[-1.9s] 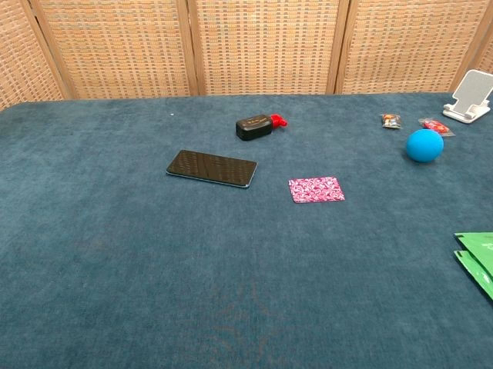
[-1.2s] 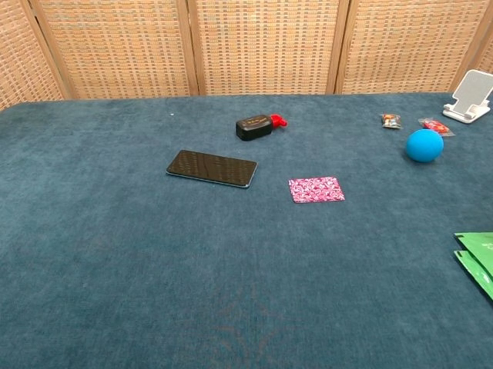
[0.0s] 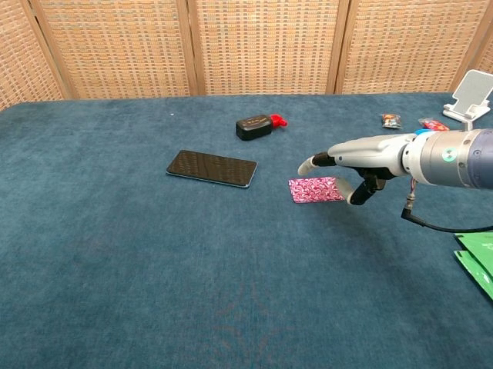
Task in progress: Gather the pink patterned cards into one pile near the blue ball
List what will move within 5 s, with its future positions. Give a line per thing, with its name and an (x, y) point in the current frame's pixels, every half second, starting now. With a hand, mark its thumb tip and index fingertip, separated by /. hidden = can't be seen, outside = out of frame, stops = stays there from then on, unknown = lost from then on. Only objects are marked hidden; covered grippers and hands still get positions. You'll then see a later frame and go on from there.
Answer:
pink patterned card: (317, 189) (317, 189) (339, 184) (384, 184) (394, 184) (394, 184) hidden (394, 184) stops
pink patterned card: (317, 190) (317, 190) (322, 189) (322, 189) (322, 189) (322, 190) (325, 198) (326, 222) (325, 227) stops
robot hand: (339, 181)/(300, 172) (351, 196)/(317, 191) (374, 195)/(340, 189) (422, 194)/(386, 188) (401, 162)/(360, 158) (372, 185)/(336, 182) (358, 207)/(323, 206) (370, 234)/(329, 233) (364, 208)/(314, 168) (343, 198)/(312, 160) (330, 201)/(308, 170)

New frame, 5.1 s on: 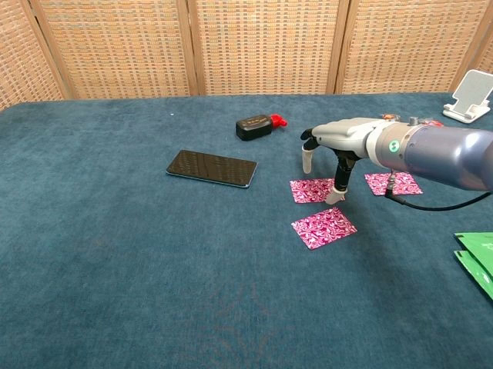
pink patterned card: (317, 191) (317, 191) (318, 192) (320, 186) (347, 174) (394, 171) (401, 180) (403, 180) (406, 181) stops
robot hand: (328, 202)/(307, 171) (324, 205)/(305, 177) (324, 206)/(307, 179) (326, 199)/(312, 174) (353, 186)/(339, 162) (401, 182)/(386, 159) (408, 192)/(391, 169) (410, 192)/(392, 169) (413, 193)/(391, 168) (401, 196)/(375, 166) (362, 216)/(325, 184)

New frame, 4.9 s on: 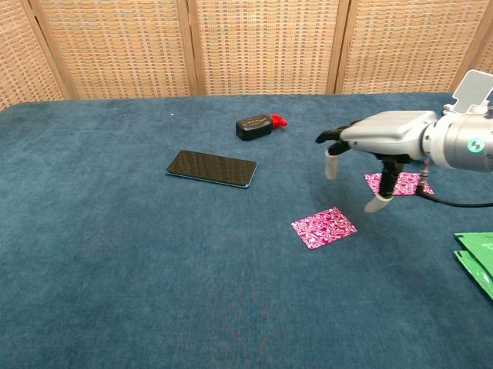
pink patterned card: (324, 228) (324, 228) (324, 228) (324, 228) (324, 228) (326, 229) (326, 219) (347, 181) (397, 164) (400, 175) (402, 180)
robot hand: (367, 211)/(330, 178) (342, 239)/(302, 208) (340, 246)/(299, 216) (339, 247)/(300, 217) (338, 248)/(301, 217) (337, 246)/(307, 218) (335, 234)/(310, 207) (352, 192)/(334, 170) (401, 173)/(386, 154) (404, 183)/(388, 164) (406, 189)/(390, 169)

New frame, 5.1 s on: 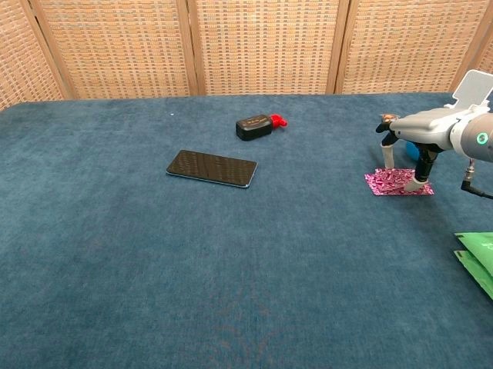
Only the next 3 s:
robot hand: (407, 189)/(390, 168) (411, 191)/(391, 165) (406, 191)/(389, 164) (408, 188)/(388, 160) (429, 166)/(397, 123) (464, 137)/(416, 72) outside

